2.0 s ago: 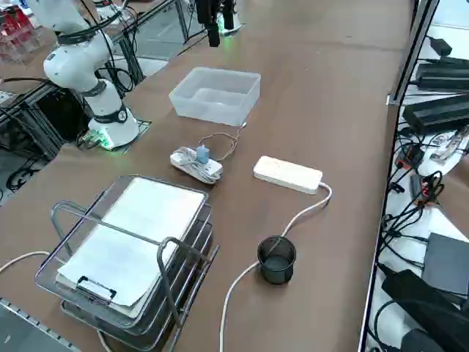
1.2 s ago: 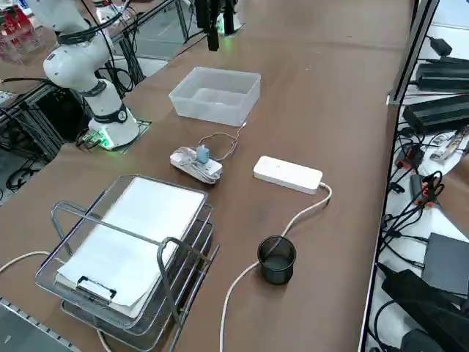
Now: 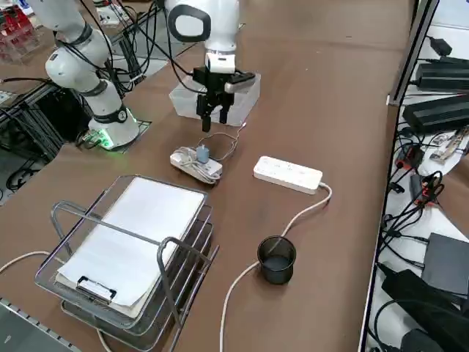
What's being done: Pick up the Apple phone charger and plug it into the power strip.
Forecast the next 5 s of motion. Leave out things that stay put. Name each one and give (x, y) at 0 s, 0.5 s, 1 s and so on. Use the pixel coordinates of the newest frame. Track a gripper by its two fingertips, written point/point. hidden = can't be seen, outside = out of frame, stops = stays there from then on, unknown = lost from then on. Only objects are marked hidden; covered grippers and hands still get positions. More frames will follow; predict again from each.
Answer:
light blue phone charger: (203, 154) (203, 154) (203, 154) (203, 154) (203, 154) (203, 153) (204, 151) (207, 146) (221, 131) (234, 130) (246, 134)
gripper: (206, 131)/(223, 123) (200, 142)/(217, 134) (197, 150)/(213, 142) (197, 153)/(211, 146) (196, 155)/(209, 150) (197, 156)/(206, 152) (198, 154)/(204, 151) (200, 147)/(206, 145) (215, 132)/(221, 129) (234, 122)/(239, 118) (247, 129)/(253, 124)

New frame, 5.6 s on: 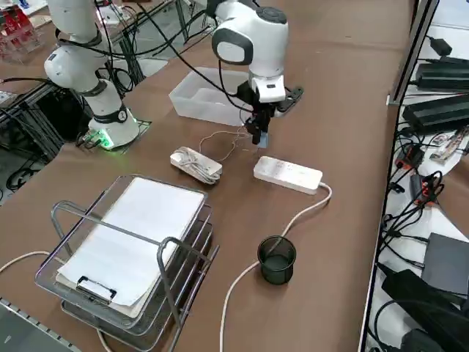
light blue phone charger: (262, 139) (264, 144) (266, 149) (265, 151) (264, 153) (264, 154) stops
gripper: (257, 142)/(262, 136) (263, 148)/(268, 143) (262, 151)/(267, 145) (261, 154)/(265, 148) (260, 156)/(264, 150) (260, 157)/(264, 151) (259, 157)/(264, 151) (261, 157)/(265, 151) stops

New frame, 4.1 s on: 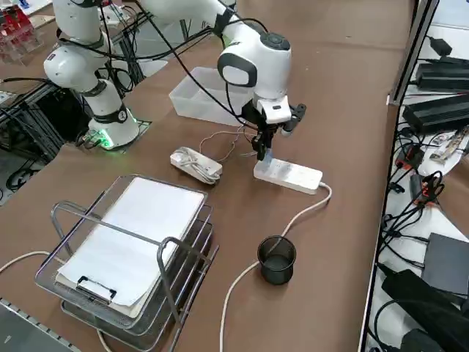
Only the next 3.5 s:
gripper: (261, 157)/(266, 151) (262, 160)/(266, 154) (262, 160)/(267, 154) (262, 160)/(267, 154) (264, 162)/(274, 147) (266, 145)/(279, 128) (260, 109)/(274, 92) (240, 76)/(255, 59)

